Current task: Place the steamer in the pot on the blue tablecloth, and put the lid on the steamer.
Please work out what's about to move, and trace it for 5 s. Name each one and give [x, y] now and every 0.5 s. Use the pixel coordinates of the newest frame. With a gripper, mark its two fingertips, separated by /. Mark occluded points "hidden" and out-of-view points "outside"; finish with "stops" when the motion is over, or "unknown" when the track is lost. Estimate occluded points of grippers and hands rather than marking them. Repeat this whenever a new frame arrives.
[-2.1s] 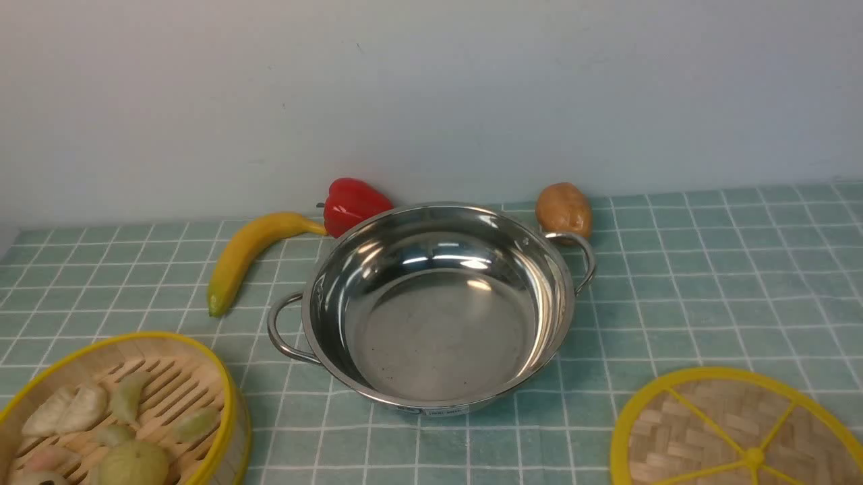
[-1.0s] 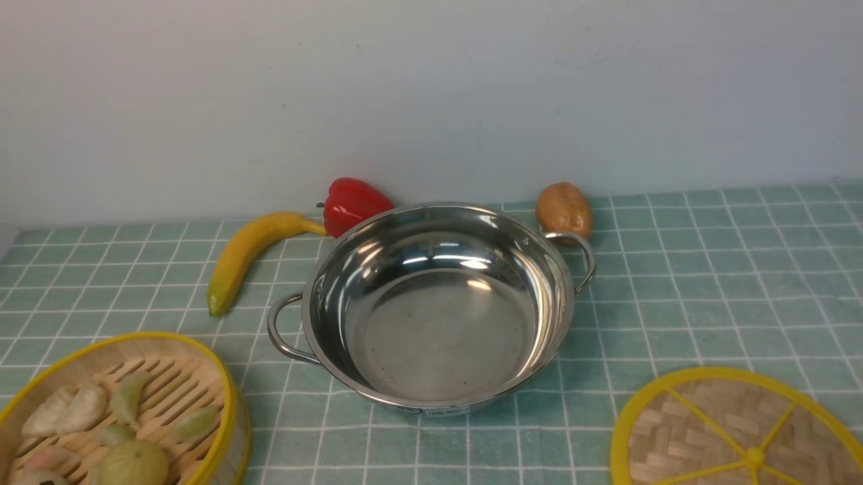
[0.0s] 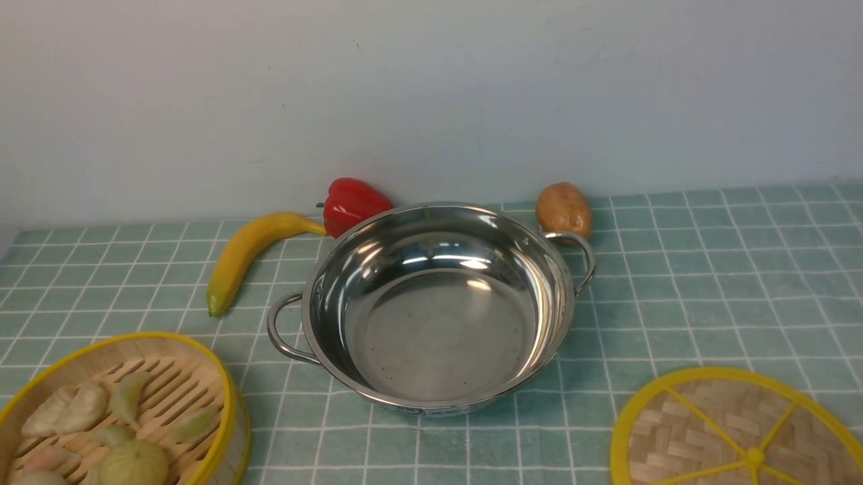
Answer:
bamboo steamer with dumplings: [113, 442] [113, 442] [113, 442] [113, 442] [113, 442] [113, 442] [113, 442] [113, 442] [107, 410] [180, 329] [379, 206]
robot's left gripper: outside outside outside [119, 450]/[176, 473] [174, 461]/[209, 467] [190, 453]/[215, 457] [204, 463]/[228, 470] [209, 470]/[230, 476] [207, 470]/[213, 472] [189, 324]/[195, 327] [405, 276]/[408, 283]

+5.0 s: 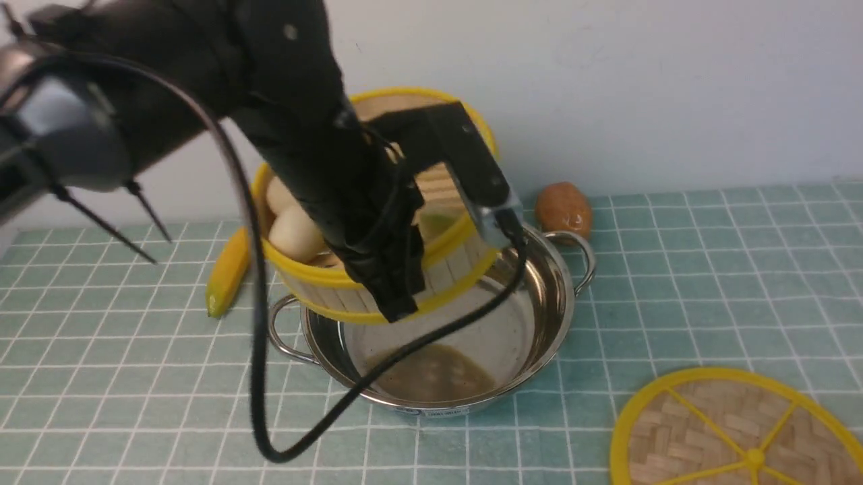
bamboo steamer with dumplings: [379, 206] [434, 259] [436, 276] [430, 299] [438, 295] stops
robot's left gripper: [405, 276]/[408, 283] [447, 322]/[448, 328] [452, 346]/[453, 351] [459, 364]/[461, 370] [468, 348]/[470, 354] [467, 362]/[469, 368] [458, 342]/[476, 378] [413, 138]/[432, 157] outside outside [123, 179]/[129, 180]

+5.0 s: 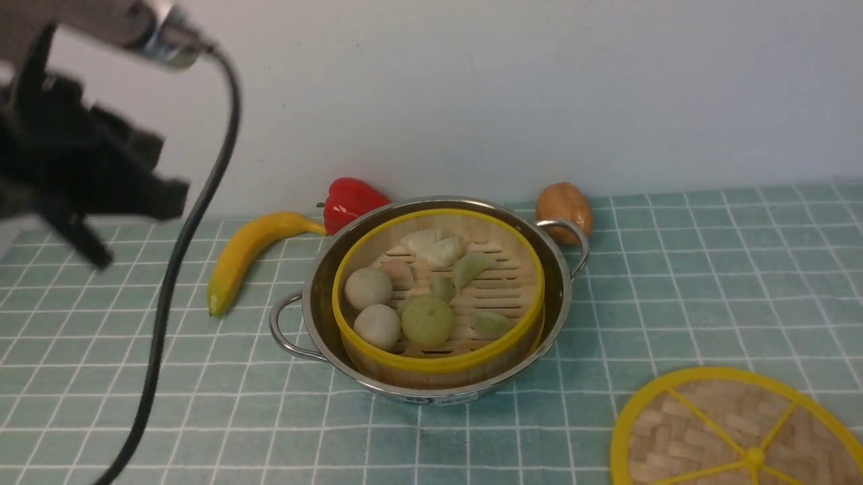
robot's left gripper: [145, 144]/[150, 146] [21, 475]/[32, 475] outside outside outside outside outside stops
robot's right gripper: outside outside outside outside outside outside outside outside [773, 444]/[805, 431] [750, 469]/[781, 448] [754, 468]/[769, 459]

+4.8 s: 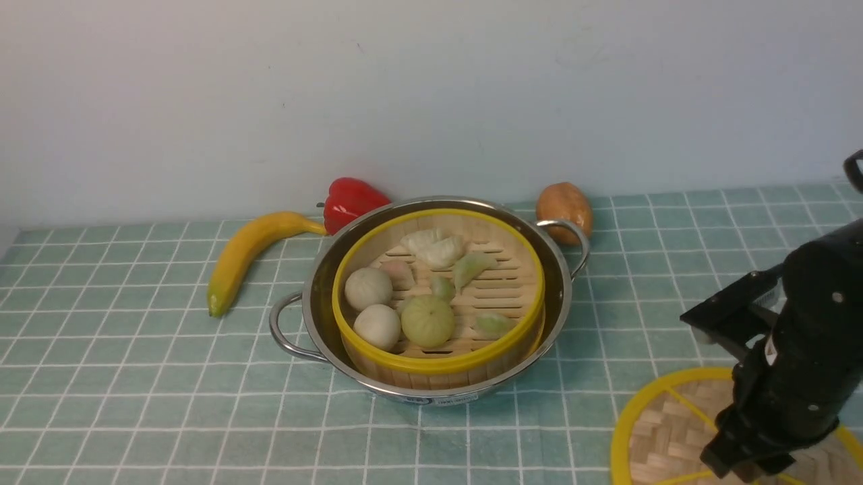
yellow-rimmed woven lid: [748, 461] [771, 459] [652, 294] [526, 216] [458, 244] [447, 251] [446, 265] [441, 275] [438, 280] stops
robot's right gripper: [747, 470]/[774, 453] [778, 454]/[796, 446] [722, 245]/[740, 237] [524, 199]/[536, 189] [463, 224]/[473, 213] [458, 227]/[468, 216] [451, 230]/[461, 219] [435, 245]/[443, 233] [434, 250]/[442, 238] [426, 253]/[434, 242] [428, 259]/[436, 248]

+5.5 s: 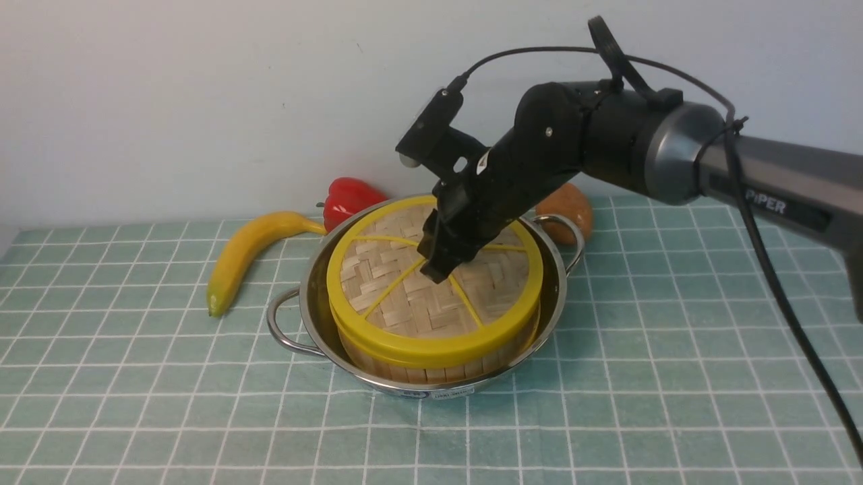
robot's right gripper: [428, 260]/[437, 248] [423, 269]/[444, 239] [428, 257]/[435, 245] [426, 255]/[433, 243] [425, 252]/[431, 240] [422, 252]/[429, 240] [419, 248]/[425, 235] [419, 248]/[425, 235] [415, 250]/[431, 218] [415, 143]/[433, 115] outside

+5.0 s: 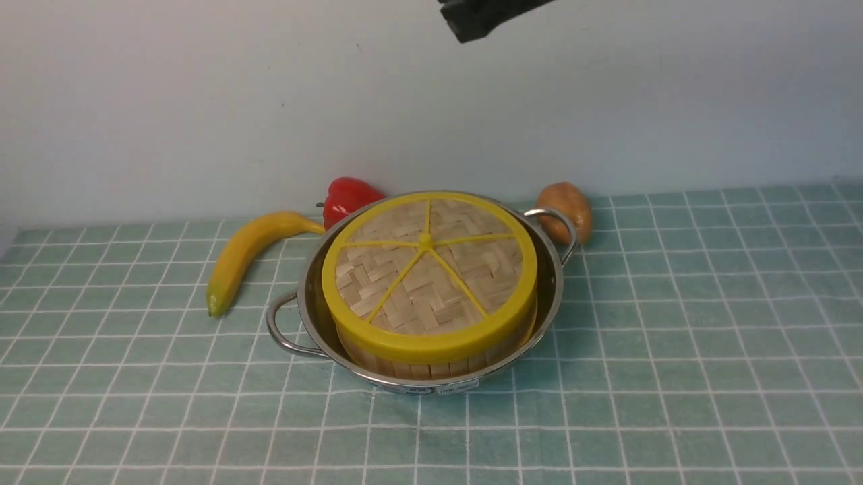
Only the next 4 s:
robot's right gripper: outside outside [851, 97]/outside outside outside outside stops

